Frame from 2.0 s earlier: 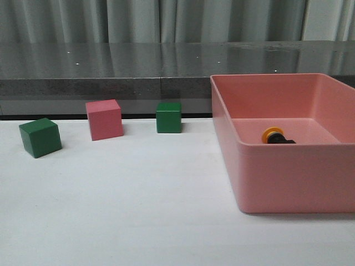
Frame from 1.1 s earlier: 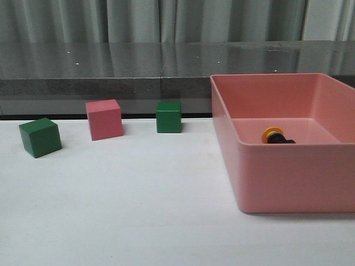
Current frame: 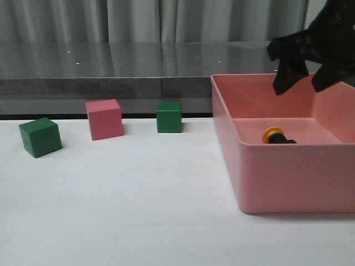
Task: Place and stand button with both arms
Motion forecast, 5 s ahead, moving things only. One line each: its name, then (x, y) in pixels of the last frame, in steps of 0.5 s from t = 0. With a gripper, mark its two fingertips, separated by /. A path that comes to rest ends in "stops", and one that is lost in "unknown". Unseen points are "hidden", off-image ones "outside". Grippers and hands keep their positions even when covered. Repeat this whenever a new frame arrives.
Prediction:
yellow-capped push button: (282, 141) (282, 141) (282, 140) (231, 66) (143, 90) (123, 159) (123, 168) stops
robot's right gripper: (281, 89)/(312, 88) (274, 146)/(304, 144) (277, 153)/(298, 152) (241, 51)/(260, 48) (138, 116)/(146, 103) (131, 170)/(137, 155) (125, 143)/(135, 126) (208, 5)/(208, 5) outside outside outside

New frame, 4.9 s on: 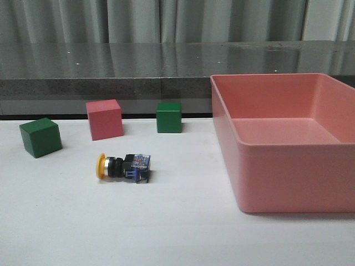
yellow-capped push button: (123, 168) (123, 168) (123, 168) (123, 168) (123, 168) (121, 165) (94, 111) (85, 144) (82, 150) stops
robot's left gripper: outside (51, 101)/(54, 101) (115, 128)/(113, 136) (117, 129)/(115, 145) (119, 158)/(118, 172) (113, 164)/(110, 172) (86, 97)/(79, 108) (85, 124)/(75, 136) (87, 122)/(74, 137) (76, 121)/(62, 136) (3, 47)/(3, 51)

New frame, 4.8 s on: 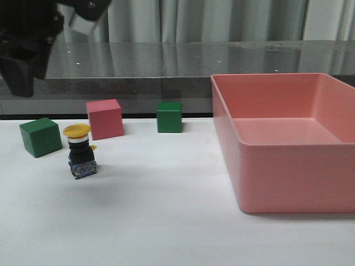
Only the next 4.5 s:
robot's left gripper: (34, 77)/(21, 91) outside outside stops

